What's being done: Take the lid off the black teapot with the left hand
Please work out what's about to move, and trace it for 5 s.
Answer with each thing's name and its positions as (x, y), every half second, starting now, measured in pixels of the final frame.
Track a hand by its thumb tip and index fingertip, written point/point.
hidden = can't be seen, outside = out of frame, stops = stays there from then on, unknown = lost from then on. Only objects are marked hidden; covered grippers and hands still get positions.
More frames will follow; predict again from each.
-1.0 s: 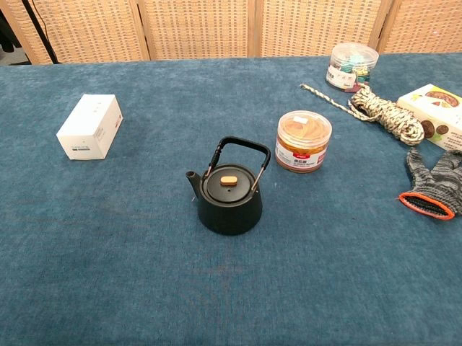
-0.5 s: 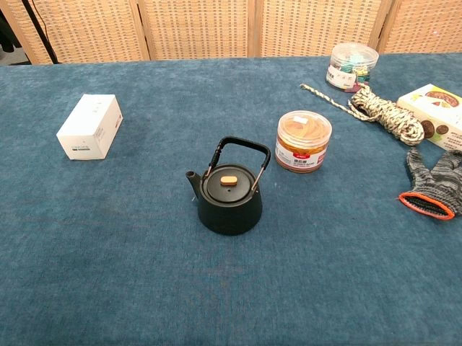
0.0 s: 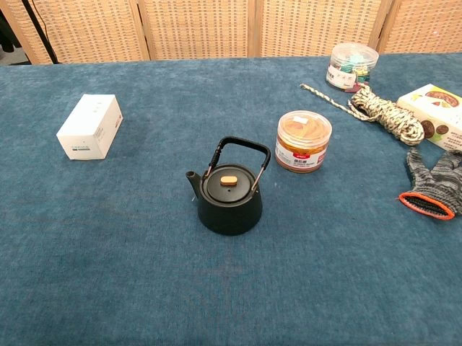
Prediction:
black teapot lid with orange knob: (229, 185) (229, 185) (229, 185) (229, 185) (229, 185) (229, 185) (229, 185) (230, 182) (226, 172) (183, 144) (153, 155)
five-fingered robot hand: outside outside (173, 151)/(188, 131) (199, 163)/(211, 145) (218, 171)/(227, 155) (222, 179)/(231, 164) (227, 188)/(235, 173) (230, 185)/(238, 176) (222, 175)/(227, 164) (180, 146)/(184, 135) (151, 156)/(153, 147)

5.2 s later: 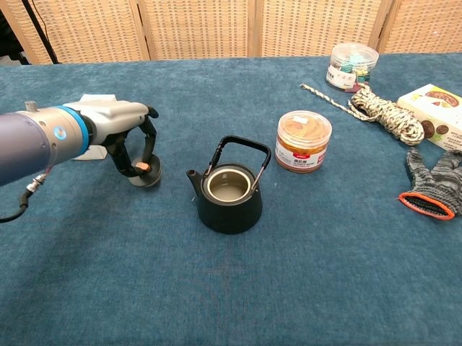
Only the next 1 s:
black teapot lid with orange knob: (144, 170) (153, 175) (153, 175)
five-fingered robot hand: (143, 171)/(145, 162) (127, 152)/(153, 85) outside

